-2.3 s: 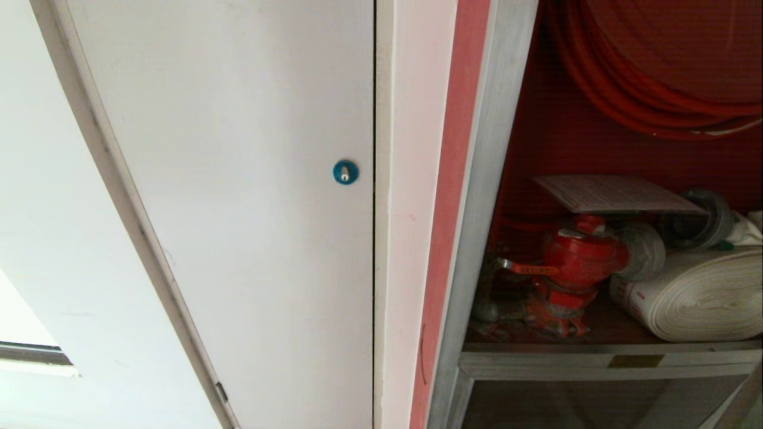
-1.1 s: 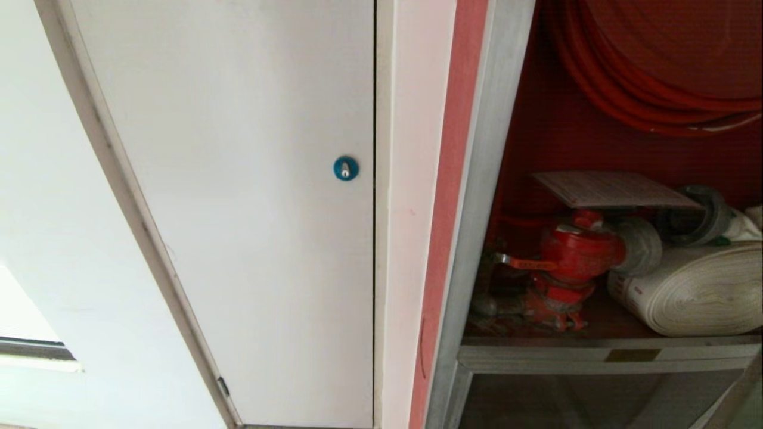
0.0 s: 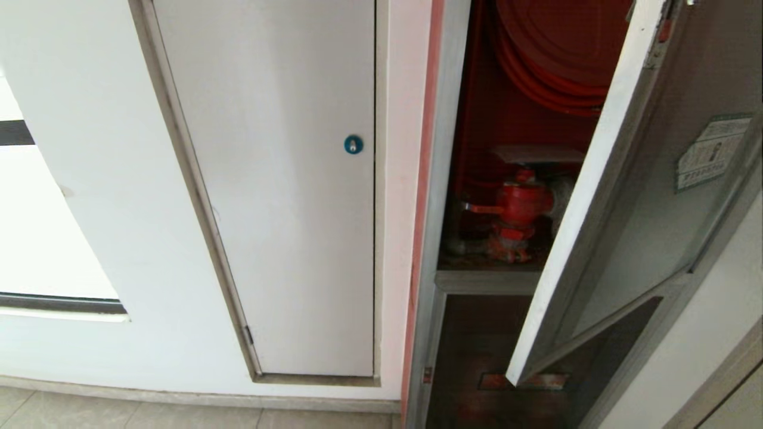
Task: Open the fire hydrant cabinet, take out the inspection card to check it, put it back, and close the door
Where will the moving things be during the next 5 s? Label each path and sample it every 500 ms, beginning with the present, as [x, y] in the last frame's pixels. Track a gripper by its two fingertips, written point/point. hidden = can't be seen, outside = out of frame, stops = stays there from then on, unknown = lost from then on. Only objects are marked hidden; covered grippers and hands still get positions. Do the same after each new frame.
aluminium-framed glass cabinet door: [653, 167] [613, 143] [603, 136] stops
white inspection card: [547, 155] [523, 144] [516, 139] stops
robot's right gripper: outside outside outside outside outside outside outside outside outside [721, 326]/[722, 325] [621, 288]/[621, 288]

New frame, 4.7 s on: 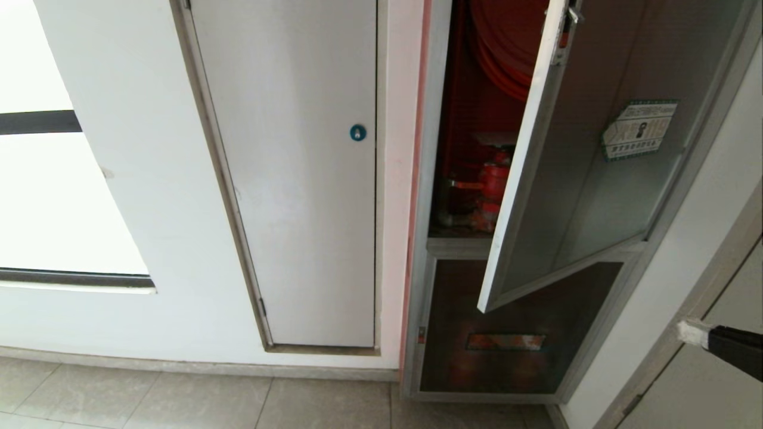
aluminium-framed glass cabinet door: [603, 136] [603, 136] [603, 136] [603, 136] [603, 136] [603, 136] [603, 136] [603, 136] [610, 138] [623, 145] [644, 157]
robot's right gripper: [687, 310]/[688, 310] [584, 283]/[585, 283] [513, 245]/[514, 245] [488, 198]/[489, 198] [487, 143]/[488, 143] [492, 119]/[493, 119] [511, 110]/[512, 110] [520, 108]/[521, 108] [531, 109]/[533, 110] [555, 108]/[557, 108] [601, 97]/[603, 97]

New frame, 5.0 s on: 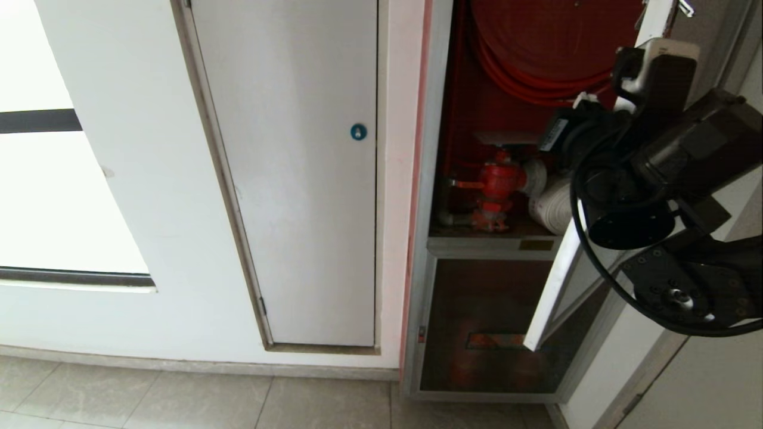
aluminium-framed glass cabinet door: [644, 157] [683, 189] [710, 214] [717, 219] [720, 198] [721, 190] stops
robot's right gripper: [601, 97]/[603, 97] [693, 78]/[695, 78] outside outside outside outside outside outside outside outside outside

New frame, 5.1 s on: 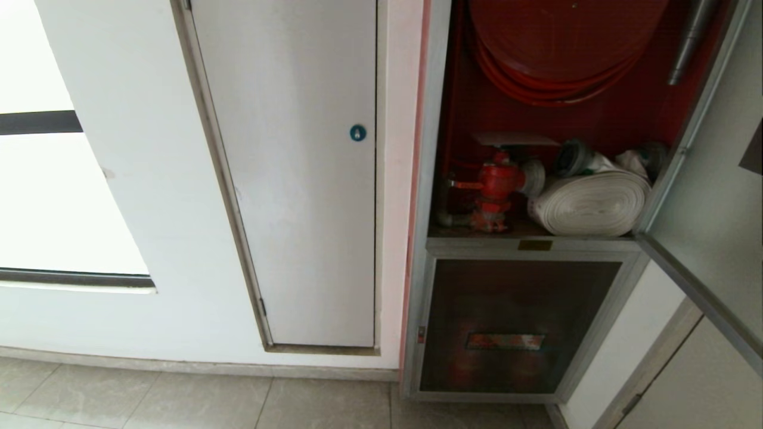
aluminium-framed glass cabinet door: [721, 187] [721, 187] [721, 187] [721, 187] [721, 187] [721, 187] [721, 187] [721, 187] [721, 187] [721, 187] [727, 210]

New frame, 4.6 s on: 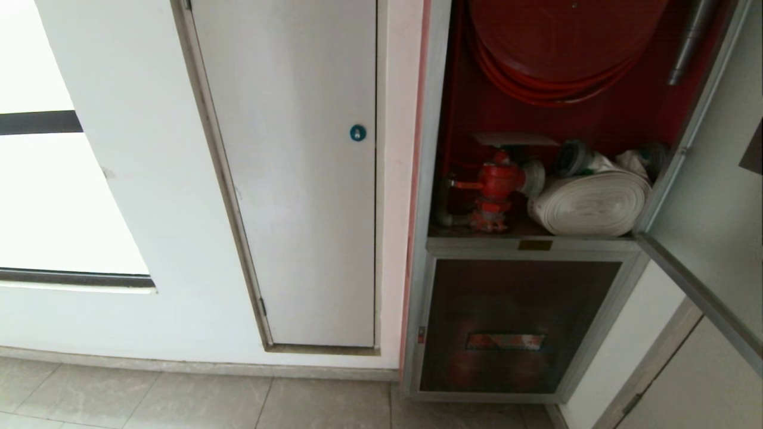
aluminium-framed glass cabinet door: [721, 187] [728, 215] [736, 243] [744, 274] [755, 305] hidden hidden hidden hidden hidden hidden
white inspection card: [516, 139] [528, 146] [539, 152] [557, 161] [588, 177] [631, 200] [660, 216] stops

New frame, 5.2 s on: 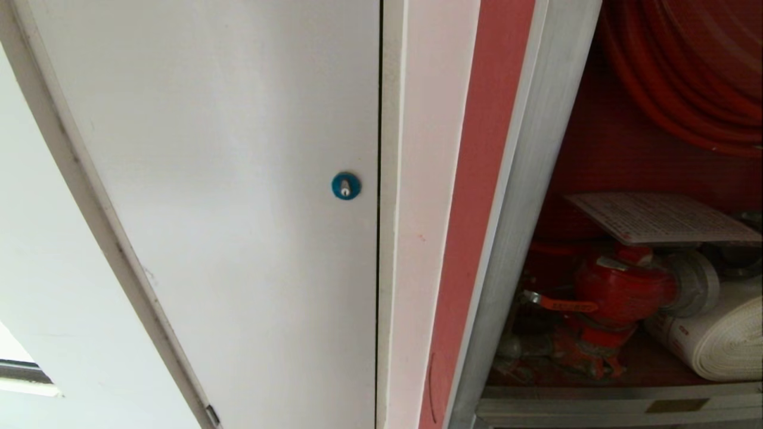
robot's right gripper: outside outside outside outside outside outside outside outside [754, 270]/outside [732, 245]/[759, 179] [738, 227]/[740, 221]

